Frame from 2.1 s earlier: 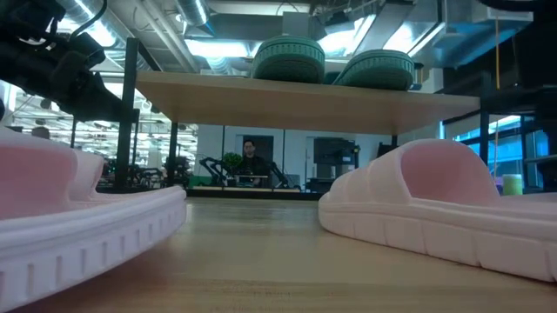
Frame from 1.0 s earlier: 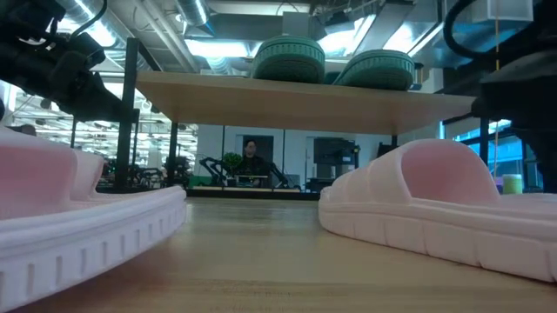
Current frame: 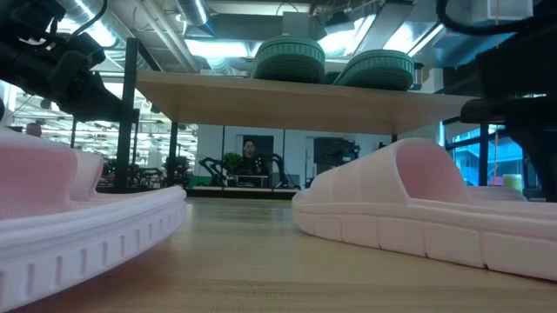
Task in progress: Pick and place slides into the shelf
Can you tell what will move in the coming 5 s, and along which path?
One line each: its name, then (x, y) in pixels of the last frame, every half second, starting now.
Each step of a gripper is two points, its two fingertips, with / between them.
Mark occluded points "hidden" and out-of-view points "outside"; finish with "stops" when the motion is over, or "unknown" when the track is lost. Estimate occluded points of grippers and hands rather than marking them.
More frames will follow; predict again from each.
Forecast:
pink slide sandal: (428, 212) (426, 214) (426, 214) (426, 214) (426, 214) (426, 214) (426, 214) (421, 215) (418, 219) (413, 165) (395, 173)
pink slide sandal: (454, 197) (434, 195) (413, 195) hidden hidden hidden hidden hidden (401, 195) stops
robot's right gripper: outside (554, 215)/(494, 200) (479, 205)/(446, 192) (493, 185)/(459, 174) outside/(499, 102) (443, 60)/(403, 60) (413, 139)/(381, 120) (387, 142)/(362, 121) (350, 152)/(339, 133) (326, 137)/(326, 137) (320, 133)/(320, 133)

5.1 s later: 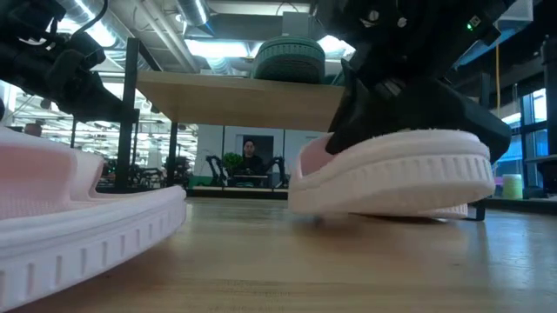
pink slide sandal: (392, 175) (376, 198) (372, 203) (372, 203) (372, 203) (372, 203) (348, 198) (323, 194) (319, 193) (314, 193) (313, 193)
robot's right gripper: (323, 137)/(322, 135) (325, 142)/(321, 130) (331, 153)/(326, 141) (331, 117)/(319, 96) outside outside/(474, 190) (441, 178)/(373, 202) (333, 205)/(326, 202) (340, 219)/(335, 210) (351, 146)/(337, 153) (465, 16)/(437, 25)

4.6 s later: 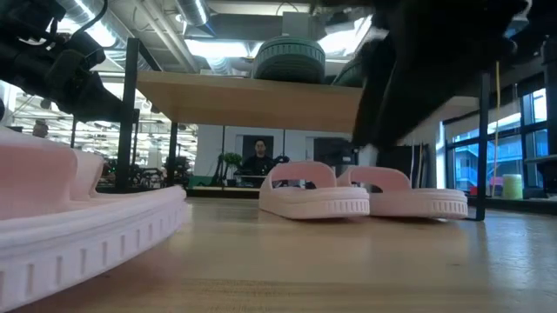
wooden shelf with black frame: (301, 117) (301, 117) (301, 117) (301, 117) (301, 117) (301, 117) (286, 117) (282, 116) (278, 116) (273, 116) (261, 114)
robot's left gripper: (136, 121)/(136, 117) (136, 120)/(136, 117) (140, 108)/(136, 103) (140, 108)/(137, 104) (140, 109)/(137, 105) (137, 118)/(136, 116) stops
robot's right gripper: (369, 125)/(353, 129) outside/(452, 4) outside (493, 4)/(493, 14) (439, 20)/(453, 28) (459, 87)/(475, 89) (429, 71)/(443, 83) (417, 66)/(430, 77) (422, 78)/(437, 83) (425, 104)/(440, 105) (412, 98)/(428, 105)

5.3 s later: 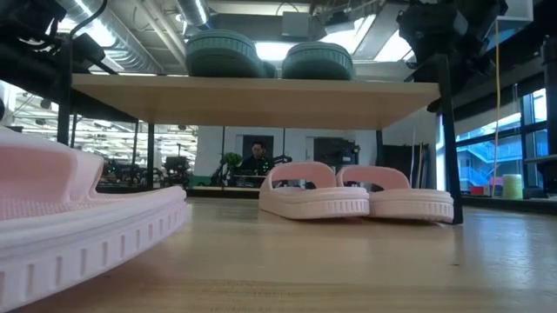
robot's left gripper: (136, 120)/(136, 119) (134, 120)/(135, 117) (121, 92)/(127, 90) outside outside outside outside outside outside outside outside
robot's right gripper: (408, 96)/(424, 104) (410, 78)/(427, 87) (409, 72)/(426, 80) (410, 72)/(424, 80) (408, 72)/(423, 80) (406, 72)/(421, 78) stops

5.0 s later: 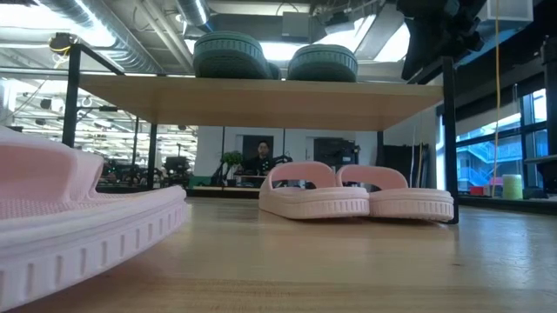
pale pink slide sandal: (74, 222) (74, 222) (75, 221) (75, 221) (76, 219) (74, 187) (187, 59) (218, 48) (235, 55) (250, 72) (271, 87)
robot's left gripper: outside outside outside (2, 130)/outside outside (16, 128)/(12, 129) (230, 85)/(230, 85) (217, 106)/(217, 106) (240, 23)/(240, 23) (231, 94)/(231, 94) (245, 114)/(245, 114)
robot's right gripper: (403, 71)/(418, 78) (401, 77)/(417, 83) (402, 78)/(416, 83) (403, 77)/(417, 83) (409, 47)/(420, 54) outside/(445, 15) (453, 9)/(462, 21) outside/(477, 13) outside/(482, 11) outside/(484, 11) outside/(484, 11)

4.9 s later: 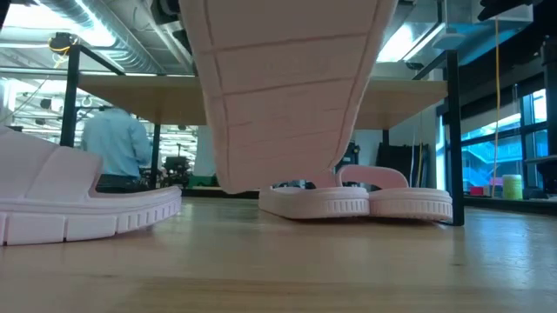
pale pink slide sandal: (283, 83) (222, 103) (189, 103) (219, 104) (235, 109) (226, 167) (216, 203) (216, 203) (216, 203) (193, 207) (212, 197)
robot's left gripper: (247, 112)/(248, 112) (214, 109)/(214, 109) (188, 155)/(188, 155) (205, 167)/(205, 168) (205, 171)/(212, 180) (189, 160)/(197, 178) (191, 119)/(200, 128) (322, 37)/outside (275, 202)/(333, 158) (170, 258)/(161, 284) (192, 264)/(188, 289)

